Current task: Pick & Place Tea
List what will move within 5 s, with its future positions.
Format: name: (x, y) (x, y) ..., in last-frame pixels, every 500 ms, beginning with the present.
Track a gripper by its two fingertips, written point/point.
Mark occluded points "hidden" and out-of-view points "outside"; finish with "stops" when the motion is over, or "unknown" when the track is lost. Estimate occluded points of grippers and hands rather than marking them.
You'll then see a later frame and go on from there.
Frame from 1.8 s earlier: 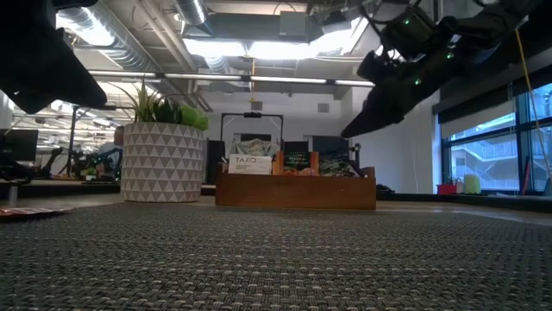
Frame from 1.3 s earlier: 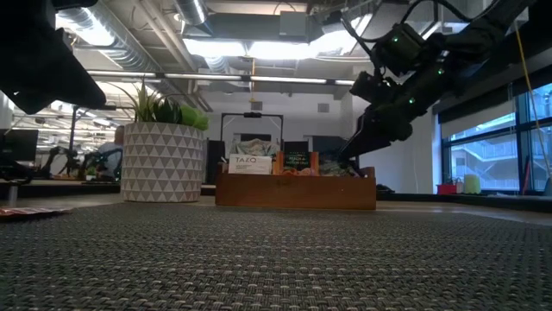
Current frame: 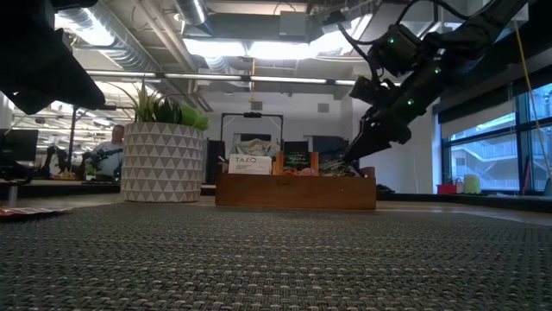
dark green tea packet: (338, 171) (338, 171) (340, 165) (342, 159) (343, 159) (342, 175) (342, 183) stops
robot's left gripper: (101, 103)/(100, 102) (97, 104)/(97, 103) (97, 104)/(96, 103) (96, 104)/(95, 103) (96, 104)/(95, 103) (96, 104)/(95, 103) (41, 116)/(40, 115) outside outside outside outside
robot's right gripper: (343, 161)/(343, 159) (341, 158)/(341, 158) (346, 128)/(346, 128) (352, 131)/(352, 131) (353, 133)/(353, 133) (350, 141)/(351, 141) (339, 112)/(339, 115) (291, 24)/(285, 34) (174, 66)/(176, 76) (98, 101)/(109, 110) (109, 123)/(124, 134)

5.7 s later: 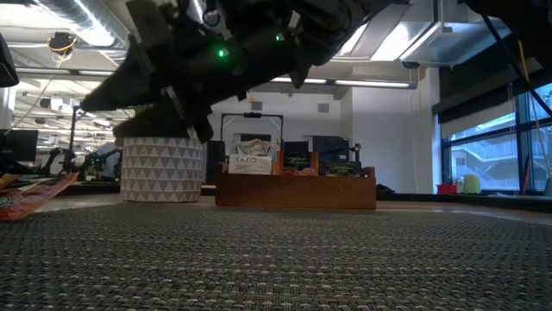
orange tea packet: (22, 197) (22, 197) (22, 197) (22, 197) (22, 197) (22, 197) (22, 197) (19, 198) (136, 144) (254, 90) (301, 126)
robot's left gripper: outside outside outside outside outside outside outside outside outside outside (73, 54)/(72, 53)
robot's right gripper: (86, 107)/(117, 132) (68, 149)/(99, 169) (63, 164)/(91, 179) (60, 160)/(79, 172) (58, 155)/(76, 166) (50, 168)/(82, 188) (40, 164)/(57, 177) (48, 171)/(49, 171) (112, 95)/(112, 95) (255, 68)/(255, 68) (317, 111)/(317, 111)

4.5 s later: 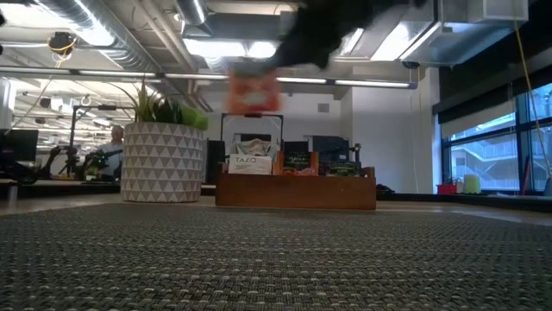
orange tea packet: (254, 90) (301, 126) (300, 163) (297, 178) stops
robot's left gripper: outside (73, 54)/(72, 53) (70, 62)/(69, 59) (58, 63)/(58, 61) outside outside outside outside outside outside outside
robot's right gripper: (255, 68)/(255, 68) (317, 111)/(317, 111) (304, 139)/(304, 139) (303, 162)/(303, 161) (286, 123)/(293, 121) (204, 63)/(206, 73) (46, 104)/(67, 115) outside outside outside outside/(32, 223)

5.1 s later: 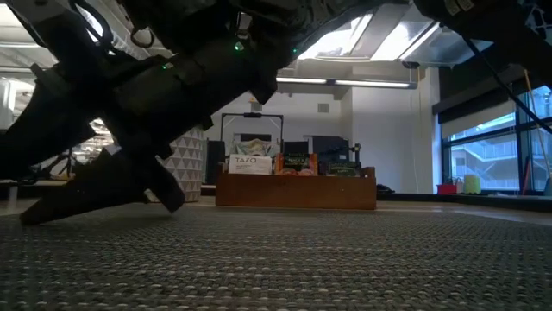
orange tea packet: hidden hidden (1, 204) (40, 159) (132, 98) (225, 38) (280, 2) hidden hidden hidden hidden
robot's right gripper: outside/(30, 221) outside/(13, 214) outside (49, 125)/(50, 126) (144, 152)/(145, 152) (236, 81)/(236, 81) outside outside outside outside outside/(292, 17)

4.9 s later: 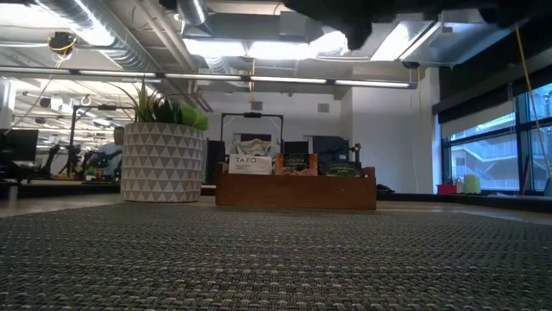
orange tea packet: hidden (266, 1) (275, 3) (299, 27) (323, 50) (310, 106) (297, 162) (297, 178) stops
robot's right gripper: outside outside outside outside (334, 32)/(334, 33) (314, 113)/(314, 113) (305, 149)/(305, 149) (305, 164)/(305, 164) (307, 137)/(311, 134) (389, 62)/(377, 76) (424, 64)/(412, 77)

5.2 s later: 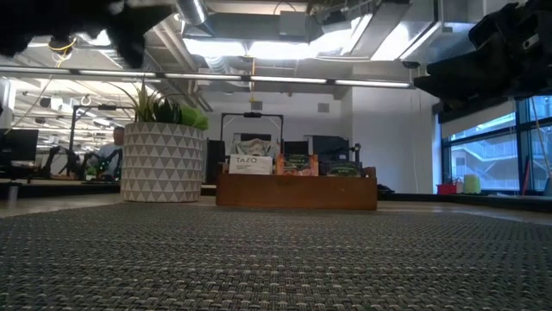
robot's left gripper: (174, 3)/outside (150, 37)/(139, 21) (144, 46)/(135, 32) (144, 60)/(135, 47) (144, 69)/(135, 56) stops
robot's right gripper: (425, 70)/(413, 82) (417, 79)/(409, 90) (430, 78)/(420, 89) (441, 70)/(431, 81) stops

